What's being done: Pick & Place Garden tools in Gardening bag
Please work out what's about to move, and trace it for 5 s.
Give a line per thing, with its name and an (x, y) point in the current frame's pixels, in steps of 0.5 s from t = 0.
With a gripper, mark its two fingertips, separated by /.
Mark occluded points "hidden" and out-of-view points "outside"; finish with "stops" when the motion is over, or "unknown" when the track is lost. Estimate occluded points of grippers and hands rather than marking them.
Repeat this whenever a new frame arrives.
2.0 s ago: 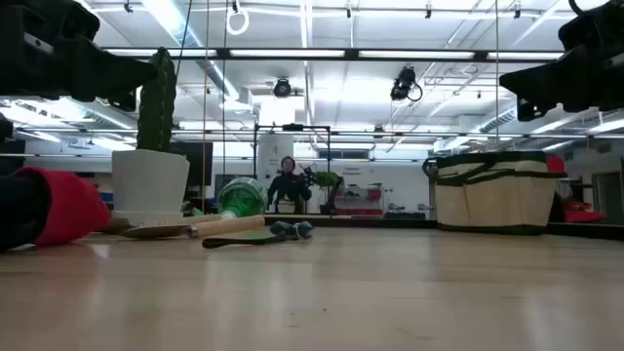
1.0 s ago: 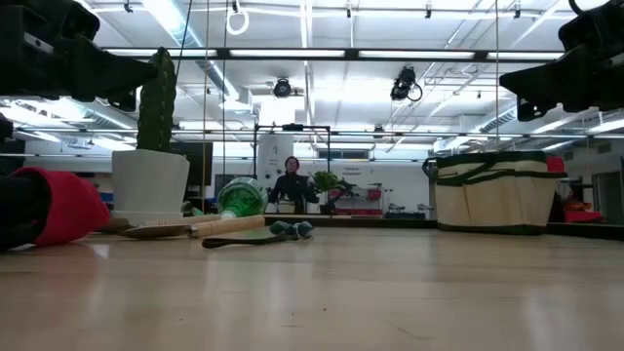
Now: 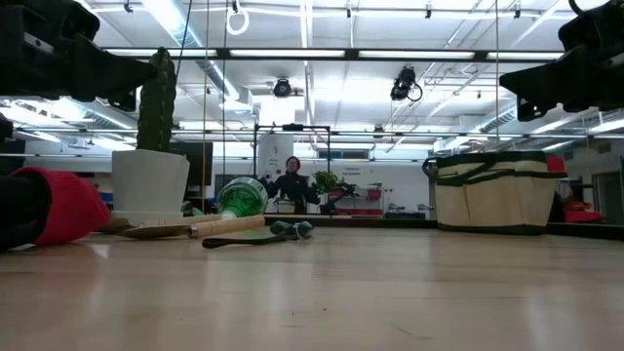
robot's left gripper: (157, 75)/(154, 73) (157, 75)/(154, 73) (157, 75)/(154, 73) (157, 75)/(154, 73) (157, 75)/(154, 73) (159, 77)/(156, 75) (159, 63)/(156, 60) (155, 7)/(152, 4) outside outside outside

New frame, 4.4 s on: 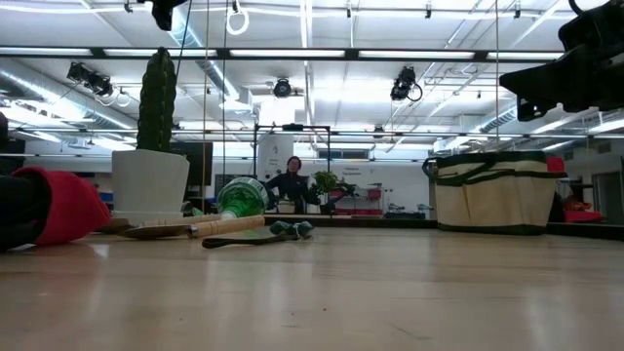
robot's left gripper: outside outside outside (263, 4)/(264, 0) (245, 31)/(246, 28) (229, 48)/(229, 46) (239, 86)/(241, 84) (243, 139)/(246, 137) (238, 165)/(246, 162) (225, 177)/(249, 172) (221, 178)/(248, 175)

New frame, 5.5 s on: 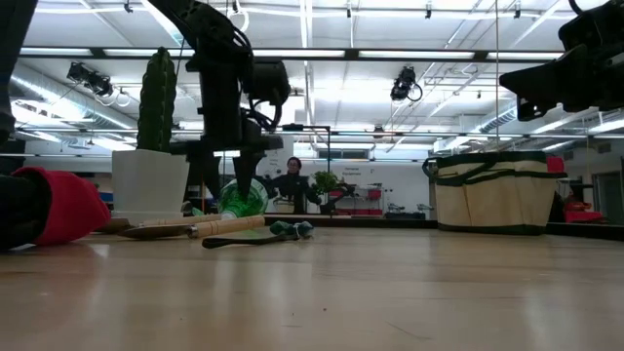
green spray bottle: (240, 202) (240, 202) (241, 202) (242, 200) (244, 199) (250, 179) (267, 129) (293, 86) (316, 30) (325, 4) (329, 0)
robot's left gripper: (217, 198)/(243, 199) (219, 217)/(245, 220) (218, 222)/(243, 225) (223, 223)/(240, 225) (224, 223)/(240, 225) (231, 195)/(247, 195) (257, 144)/(271, 139) (290, 101)/(301, 89) (325, 44)/(331, 28) (336, 3)/outside outside

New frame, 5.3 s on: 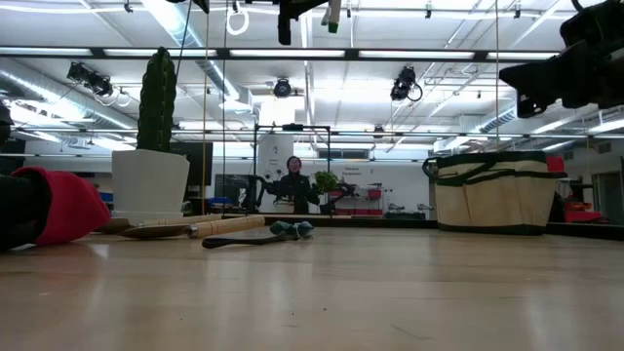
robot's right gripper: (500, 76)/(500, 76) (487, 60)/(487, 60) (487, 45)/(487, 45) (469, 3)/(469, 3) outside outside outside outside outside outside outside

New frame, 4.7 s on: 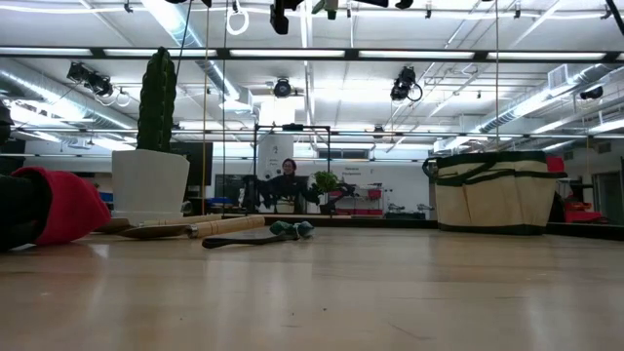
green spray bottle: (327, 0) (327, 0) (327, 0) (324, 0) (322, 0) (324, 0) (332, 0) (345, 1) (367, 1) (401, 0) (429, 0)
robot's right gripper: outside outside outside outside outside outside outside (355, 5)/(360, 6) outside outside outside

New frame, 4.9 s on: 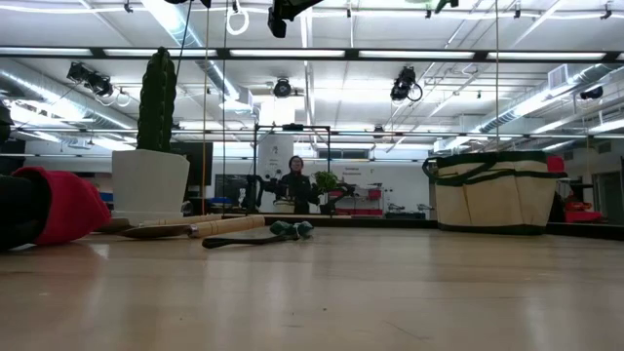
green spray bottle: (429, 0) hidden hidden hidden hidden hidden (398, 5) (411, 14) (428, 26) (444, 37) (455, 49)
robot's right gripper: outside outside outside outside outside outside (440, 1)/(442, 5) outside outside outside (498, 20)/(500, 23)

